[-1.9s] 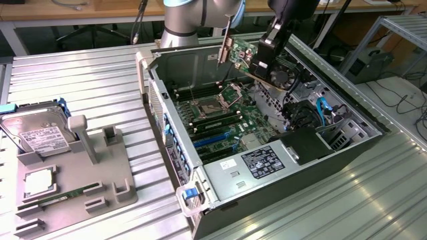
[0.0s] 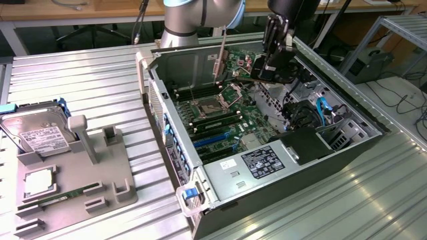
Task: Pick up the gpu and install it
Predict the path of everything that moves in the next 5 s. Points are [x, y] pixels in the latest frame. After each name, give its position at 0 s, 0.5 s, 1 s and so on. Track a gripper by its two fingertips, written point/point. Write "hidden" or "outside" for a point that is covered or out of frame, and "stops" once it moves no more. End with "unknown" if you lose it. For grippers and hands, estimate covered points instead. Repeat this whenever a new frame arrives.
green graphics card: [256, 66] [256, 66] [256, 67] [256, 67] [256, 68] [256, 68] [257, 69] [257, 69] [257, 71] [255, 74] [254, 77]
gripper: [263, 71]/[265, 77] [263, 71]/[265, 77] [263, 71]/[265, 77] [263, 71]/[265, 77] [262, 72]/[265, 77] [262, 72]/[266, 77] [262, 72]/[266, 77] [262, 73]/[267, 78] [260, 72]/[265, 77] [258, 75]/[263, 81] [257, 79]/[262, 84]

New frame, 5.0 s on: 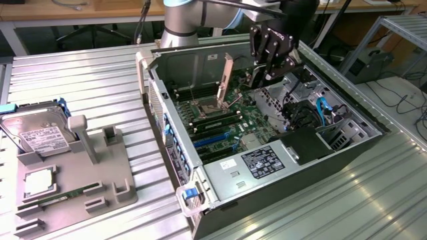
green graphics card: [254, 77] [253, 81] [252, 84] [251, 87] [250, 89] [248, 91] [246, 93] [244, 94] [239, 97] [230, 99] [226, 102]
gripper: [257, 79]/[262, 84] [256, 82]/[261, 88] [255, 85]/[260, 91] [254, 88]/[259, 94] [253, 90]/[257, 96] [250, 92]/[255, 98] [249, 94]/[253, 99] [248, 96]/[252, 101] [244, 98]/[248, 104] [234, 101]/[238, 107] [230, 104]/[234, 109]

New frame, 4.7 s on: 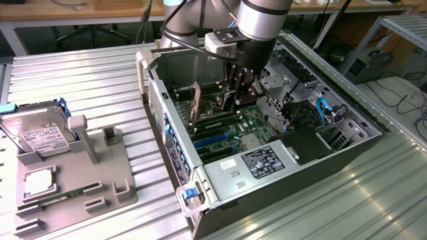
green graphics card: [226, 101] [225, 103] [224, 106] [223, 108] [222, 111] [221, 113] [220, 115] [218, 118] [217, 120] [216, 122] [215, 124]
gripper: [231, 102]/[235, 108] [230, 104]/[233, 110] [228, 107]/[232, 112] [226, 109]/[229, 115] [227, 111]/[230, 116] [226, 112]/[230, 117] [225, 114]/[228, 119] [226, 117]/[229, 122] [224, 118]/[228, 124] [223, 120]/[226, 126] [221, 123]/[224, 129]

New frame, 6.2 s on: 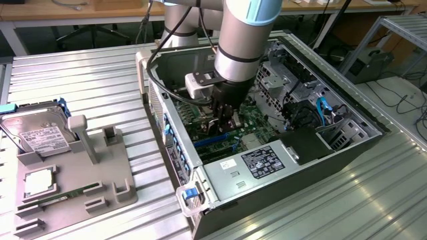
gripper: [216, 127]/[220, 133] [216, 128]/[219, 134] [215, 129]/[218, 135] [215, 131]/[218, 136] [215, 131]/[218, 136] [214, 131]/[217, 137] [214, 132]/[217, 138] [213, 133]/[216, 139] stops

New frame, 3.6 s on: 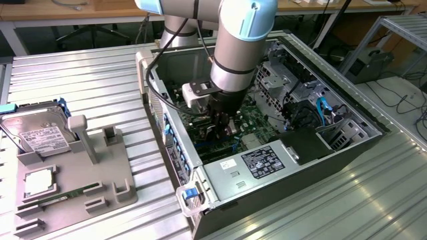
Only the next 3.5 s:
gripper: [213, 133]/[216, 139] [213, 133]/[216, 139] [212, 135]/[215, 141] [212, 135]/[215, 141] [212, 134]/[216, 142] [213, 130]/[217, 138] [214, 124]/[219, 132] [216, 118]/[221, 126]

